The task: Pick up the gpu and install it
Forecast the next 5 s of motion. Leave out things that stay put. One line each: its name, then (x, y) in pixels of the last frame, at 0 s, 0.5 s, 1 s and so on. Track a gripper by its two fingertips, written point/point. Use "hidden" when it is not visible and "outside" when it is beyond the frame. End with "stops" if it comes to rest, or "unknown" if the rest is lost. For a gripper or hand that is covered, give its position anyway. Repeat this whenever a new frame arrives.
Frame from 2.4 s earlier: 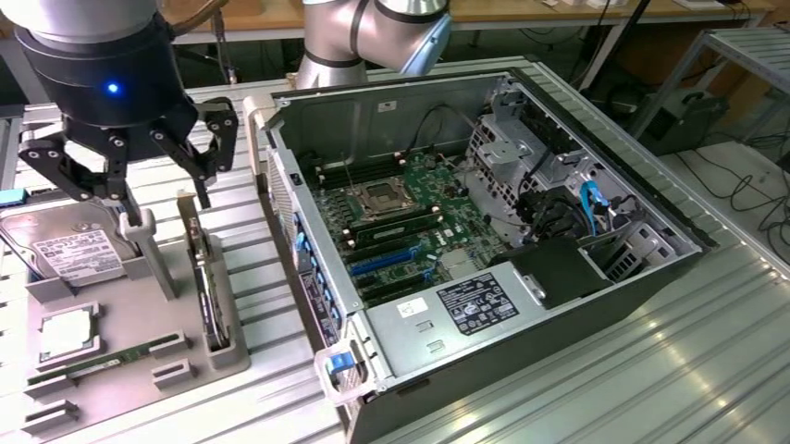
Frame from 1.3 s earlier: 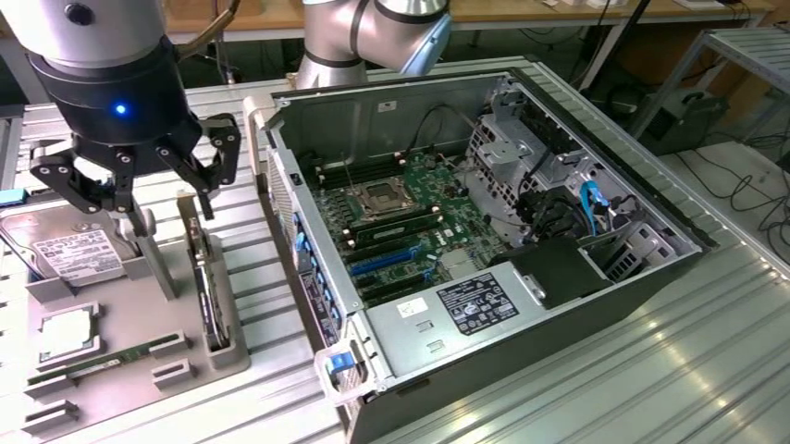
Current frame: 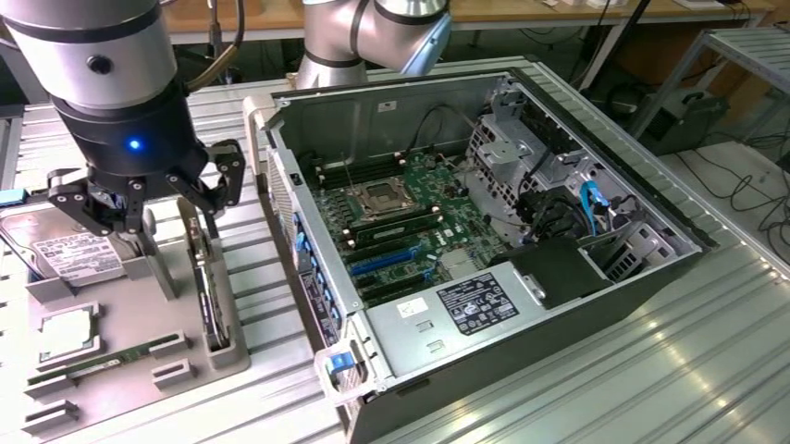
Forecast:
gripper: (211, 233)/(154, 248) (213, 239)/(156, 254) (215, 247)/(159, 262) (217, 253)/(162, 268) (218, 258)/(164, 273) (220, 263)/(167, 278) (221, 268)/(170, 284) (223, 273)/(172, 288) (224, 277)/(174, 293) (225, 281)/(176, 297) (227, 286)/(178, 301)

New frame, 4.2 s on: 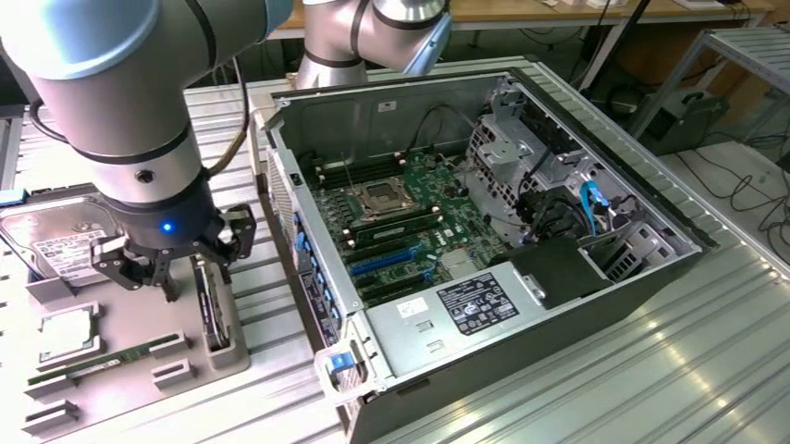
gripper: (225, 279)/(175, 294) (226, 283)/(177, 298) (227, 287)/(179, 302) (228, 289)/(181, 304) (223, 293)/(190, 303) (224, 293)/(192, 303) (220, 295)/(199, 301) stops

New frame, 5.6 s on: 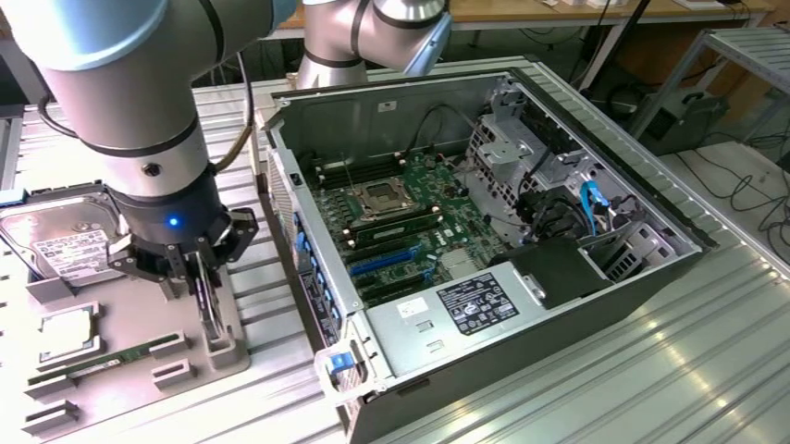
graphics card: (201, 268) (199, 263) (197, 258) (195, 252) (192, 245) (190, 240) (189, 237) stops
gripper: (214, 282)/(197, 287) (212, 276)/(195, 281) (211, 273)/(194, 278) (209, 266)/(191, 271) (207, 259)/(188, 264) (206, 253)/(187, 258) (205, 251)/(186, 256) stops

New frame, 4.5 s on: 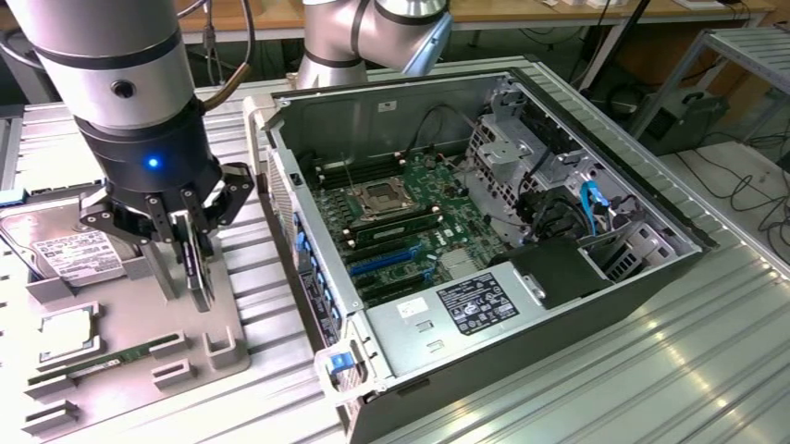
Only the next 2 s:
graphics card: (189, 237) (187, 232) (186, 228) (184, 223) (182, 219)
gripper: (205, 250)/(186, 255) (204, 245)/(184, 250) (202, 240)/(182, 245) (201, 236)/(180, 241) (199, 232)/(179, 237)

